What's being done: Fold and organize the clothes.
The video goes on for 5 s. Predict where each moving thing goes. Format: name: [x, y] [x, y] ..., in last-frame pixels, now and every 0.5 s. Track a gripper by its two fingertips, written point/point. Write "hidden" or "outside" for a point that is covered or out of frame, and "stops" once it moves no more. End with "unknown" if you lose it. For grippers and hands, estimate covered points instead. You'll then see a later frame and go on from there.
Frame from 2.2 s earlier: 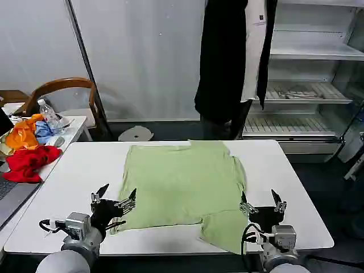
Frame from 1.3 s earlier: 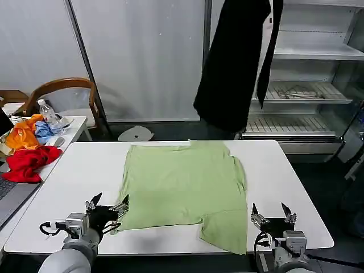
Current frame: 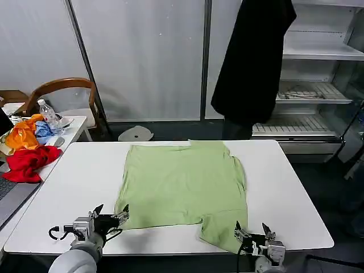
robot's left gripper: [105, 203]/[127, 203] [107, 205]/[128, 204] [108, 211]/[128, 209] [108, 214]/[128, 212] [119, 214]/[119, 214] [119, 215]/[120, 215] [117, 217]/[118, 217] [114, 219]/[114, 219] [114, 213]/[114, 213] [106, 216]/[128, 214] [105, 220]/[127, 218]
robot's right gripper: [238, 221]/[259, 222] [235, 224]/[256, 225] [233, 227]/[255, 228] [232, 229]/[253, 230] [241, 230]/[241, 230] [239, 229]/[239, 229] [242, 228]/[242, 228] [243, 231]/[243, 231] [247, 227]/[247, 227] [240, 229]/[262, 233] [237, 234]/[258, 238]

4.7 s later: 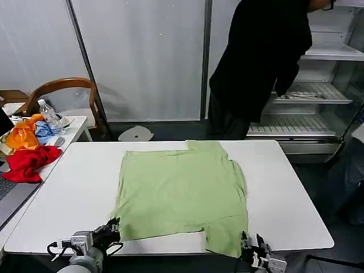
light green T-shirt: [183, 196] [183, 196] [183, 196] [183, 196] [182, 197] [181, 200] [181, 198] [181, 192] [181, 185] [181, 180] [180, 178]
robot's left gripper: [106, 218]/[128, 216] [105, 221]/[126, 219] [116, 224]/[116, 224] [116, 226]/[117, 226] [116, 227]/[116, 227] [112, 226]/[112, 226] [112, 217]/[112, 217] [110, 205]/[111, 205] [114, 199]/[114, 199] [115, 192]/[116, 192] [118, 187]/[118, 187]
robot's right gripper: [238, 232]/[260, 236] [236, 234]/[257, 239] [241, 237]/[241, 237] [238, 238]/[238, 238] [237, 240]/[237, 240] [237, 235]/[237, 235] [241, 222]/[241, 222] [246, 209]/[246, 209] [243, 196]/[243, 196] [242, 185]/[242, 185] [239, 179]/[239, 179]

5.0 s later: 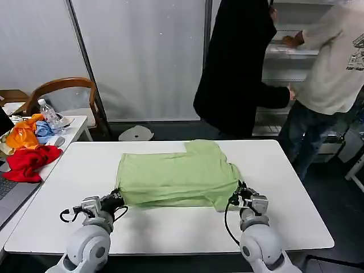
light green T-shirt: [180, 178] [180, 176] [180, 176] [180, 176] [180, 176] [180, 176] [180, 176] [180, 176] [180, 178] [179, 182] [178, 193]
robot's left gripper: [118, 187]/[118, 187] [119, 181]/[120, 181] [110, 183]/[129, 179] [104, 185]/[123, 181] [113, 192]/[132, 189] [114, 195]/[132, 192] [114, 196]/[132, 192] [127, 195]/[127, 195] [128, 196]/[128, 196] [122, 202]/[123, 202] [118, 216]/[118, 216]
robot's right gripper: [239, 179]/[239, 179] [235, 171]/[235, 171] [225, 176]/[243, 177] [229, 179]/[247, 180] [235, 187]/[254, 188] [232, 191]/[250, 193] [228, 193]/[246, 194] [232, 193]/[232, 193] [232, 194]/[232, 194] [235, 201]/[235, 201] [235, 214]/[235, 214]

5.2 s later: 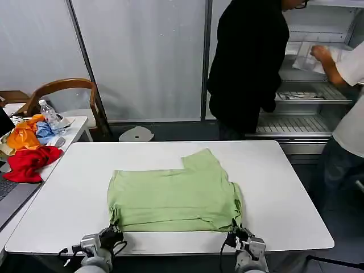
light green T-shirt: [177, 198] [175, 205] [173, 208] stops
robot's left gripper: [117, 222]/[118, 222] [114, 231]/[114, 231] [113, 236]/[114, 236] [108, 239]/[117, 237] [101, 240]/[123, 236] [101, 238]/[123, 235] [97, 228]/[119, 224] [91, 214]/[113, 209] [98, 205]/[119, 201] [101, 198]/[121, 194] [102, 192]/[122, 188]
robot's right gripper: [235, 220]/[235, 220] [233, 229]/[233, 229] [234, 236]/[234, 236] [234, 239]/[234, 239] [222, 237]/[244, 239] [224, 236]/[245, 237] [226, 221]/[248, 222] [233, 200]/[256, 202] [234, 189]/[255, 189] [228, 180]/[246, 179] [218, 175]/[235, 172]

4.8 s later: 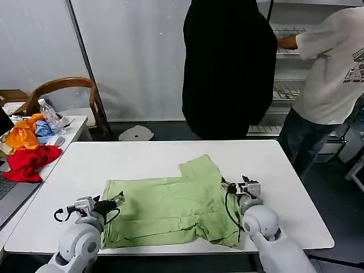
robot's left gripper: [101, 194]/[121, 190] [102, 191]/[121, 187] [102, 189]/[121, 185] [102, 188]/[121, 184] [102, 187]/[120, 183] [101, 186]/[119, 182] [111, 184]/[111, 184] [112, 184]/[113, 184] [112, 182]/[113, 182] [113, 178]/[113, 178] [111, 176]/[111, 176]
robot's right gripper: [222, 177]/[240, 175] [212, 173]/[228, 170] [206, 166]/[222, 163] [203, 163]/[218, 160] [204, 166]/[219, 163] [203, 168]/[218, 166] [209, 168]/[209, 168] [209, 170]/[209, 170] [209, 167]/[209, 167] [210, 161]/[210, 161] [214, 161]/[214, 161]

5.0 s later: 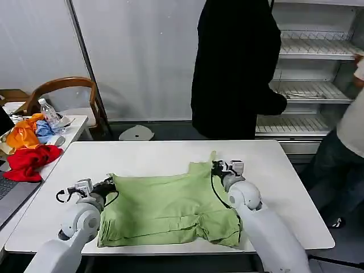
light green T-shirt: [173, 208] [172, 209] [172, 212] [171, 215] [172, 218] [172, 220] stops
robot's left gripper: [111, 176]/[111, 176] [113, 177]/[114, 177] [113, 179]/[113, 179] [110, 185]/[110, 185] [105, 190]/[105, 190] [107, 198]/[107, 197] [109, 202]/[109, 202] [99, 207]/[120, 202] [95, 210]/[115, 204] [87, 214]/[108, 209] [95, 217]/[116, 211]
robot's right gripper: [214, 161]/[214, 161] [219, 162]/[219, 162] [223, 172]/[223, 172] [229, 182]/[229, 182] [232, 186]/[232, 186] [233, 191]/[233, 191] [236, 199]/[236, 199] [225, 203]/[245, 207] [225, 199]/[245, 203] [233, 190]/[253, 194] [242, 192]/[263, 197]

